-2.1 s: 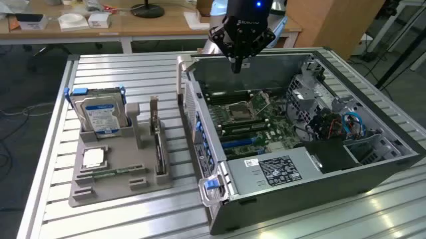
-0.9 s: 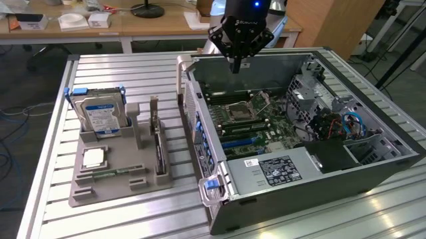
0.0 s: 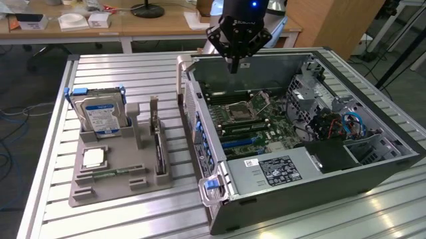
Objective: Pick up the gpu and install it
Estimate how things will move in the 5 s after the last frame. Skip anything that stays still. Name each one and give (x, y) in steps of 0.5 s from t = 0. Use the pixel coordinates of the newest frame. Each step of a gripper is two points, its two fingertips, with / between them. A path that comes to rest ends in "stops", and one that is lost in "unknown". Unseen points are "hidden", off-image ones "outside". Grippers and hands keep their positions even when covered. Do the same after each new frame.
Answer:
gripper: (232, 72)/(231, 72) (230, 72)/(230, 72) (229, 72)/(229, 72) (228, 72)/(228, 72) (227, 72)/(227, 72) (227, 72)/(226, 72) (226, 72)/(225, 72) stops

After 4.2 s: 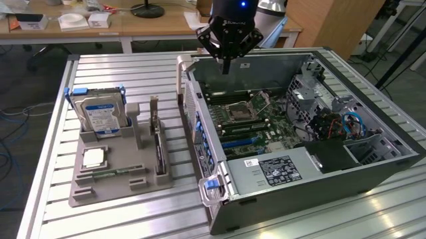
gripper: (223, 72)/(223, 72) (223, 72)/(223, 72) (222, 72)/(222, 72) (220, 72)/(220, 72) (219, 73)/(219, 73) (217, 73)/(217, 73) (216, 73)/(216, 73) (215, 73)/(214, 73) (213, 73)/(213, 73) stops

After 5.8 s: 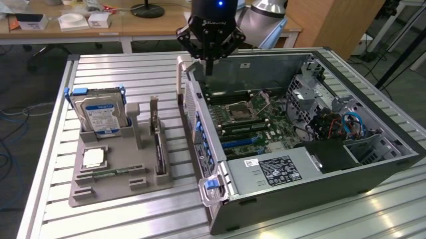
gripper: (207, 74)/(207, 74) (206, 74)/(205, 74) (204, 74)/(204, 74) (202, 74)/(202, 74) (200, 74)/(199, 74) (197, 74)/(197, 74) (195, 74)/(195, 74) (192, 75)/(192, 75) (190, 75)/(190, 75) (187, 75)/(187, 75) (185, 75)/(185, 75)

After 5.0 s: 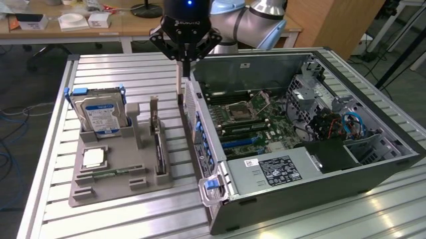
gripper: (185, 75)/(185, 75) (183, 75)/(183, 75) (181, 76)/(181, 76) (179, 76)/(178, 76) (177, 76)/(177, 76) (174, 76)/(174, 76) (172, 76)/(172, 76) (170, 76)/(170, 76) (168, 77)/(167, 77) (165, 77)/(165, 77) (163, 77)/(162, 77)

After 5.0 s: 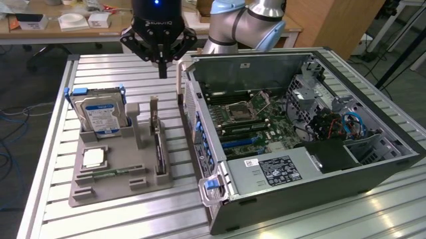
gripper: (163, 77)/(162, 77) (161, 77)/(160, 77) (159, 77)/(159, 77) (159, 77)/(159, 77) (159, 77)/(159, 77) (161, 77)/(157, 77) (166, 77)/(152, 77) (170, 76)/(148, 77) stops

